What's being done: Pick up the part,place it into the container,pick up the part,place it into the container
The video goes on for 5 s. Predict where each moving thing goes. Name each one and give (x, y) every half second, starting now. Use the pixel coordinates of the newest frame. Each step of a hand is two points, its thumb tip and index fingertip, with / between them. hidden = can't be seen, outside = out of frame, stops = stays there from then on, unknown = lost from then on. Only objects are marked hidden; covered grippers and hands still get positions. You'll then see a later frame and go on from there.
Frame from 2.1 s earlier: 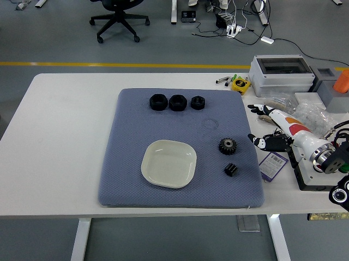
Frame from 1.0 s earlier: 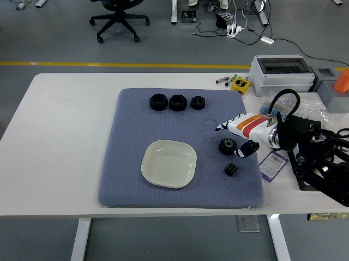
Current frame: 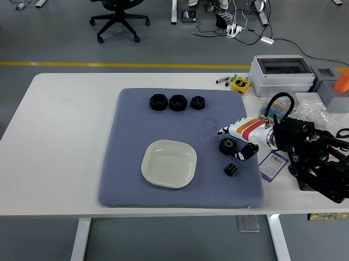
large black gear: (228, 146) (228, 146) (227, 146) (226, 144) (216, 140) (184, 145) (167, 159) (175, 157) (183, 158) stops
five-fingered robot hand: (233, 154)/(218, 134) (232, 156)/(218, 136) (232, 155)/(221, 139) (231, 153)/(220, 137) (220, 148)/(209, 132) (190, 153)/(176, 136) (175, 166)/(159, 148) (180, 163)/(157, 144) (184, 162)/(162, 141) (207, 158)/(186, 135) (233, 171)/(208, 150)

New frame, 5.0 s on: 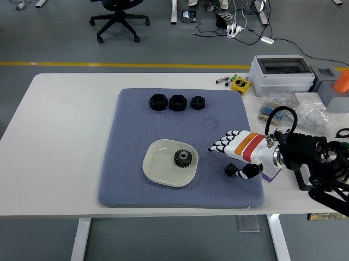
small black gear: (231, 170) (231, 170) (229, 169) (229, 167) (230, 165) (222, 159) (199, 153) (170, 155) (159, 168) (156, 170) (156, 170)
five-fingered robot hand: (233, 171)/(208, 150) (236, 173)/(214, 153) (233, 175)/(216, 159) (233, 172)/(222, 164) (234, 171)/(224, 162) (226, 165)/(216, 156) (204, 159)/(193, 149) (181, 160)/(165, 144) (179, 165)/(154, 140) (192, 143)/(181, 110) (223, 114)/(234, 73)

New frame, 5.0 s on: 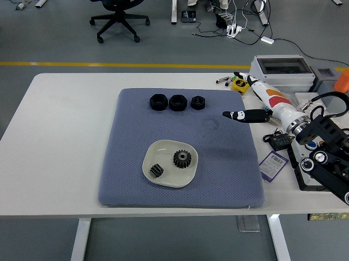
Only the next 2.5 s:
five-fingered robot hand: (223, 114)/(234, 73) (266, 78)/(275, 73) (316, 61)/(298, 69) (337, 65)/(312, 76) (335, 66)/(310, 77) (304, 73)/(314, 66)

